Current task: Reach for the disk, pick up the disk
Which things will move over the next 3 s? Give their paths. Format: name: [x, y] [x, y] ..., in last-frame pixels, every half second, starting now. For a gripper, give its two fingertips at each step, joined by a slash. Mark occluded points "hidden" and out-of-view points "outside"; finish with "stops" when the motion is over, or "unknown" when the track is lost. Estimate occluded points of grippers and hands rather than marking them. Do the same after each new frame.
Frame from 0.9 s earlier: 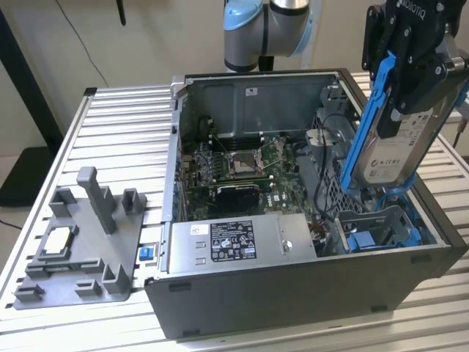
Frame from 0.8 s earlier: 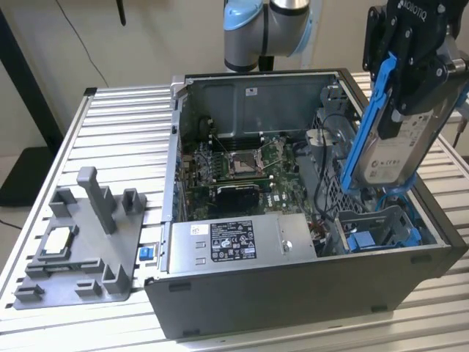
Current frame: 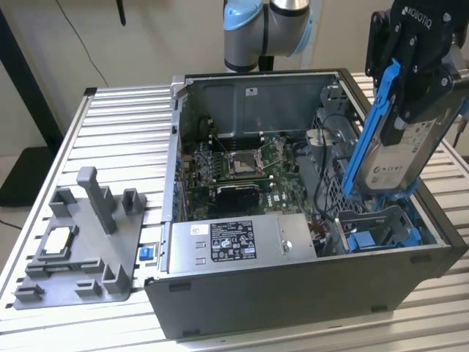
hard disk in blue caddy: [405, 136] [403, 142] [402, 151] [400, 158] [396, 163] stops
black Robotiq gripper: [390, 143]/[385, 131] [388, 150]/[384, 138] [388, 160]/[383, 148] [385, 167]/[381, 155] [382, 172]/[377, 160] stops

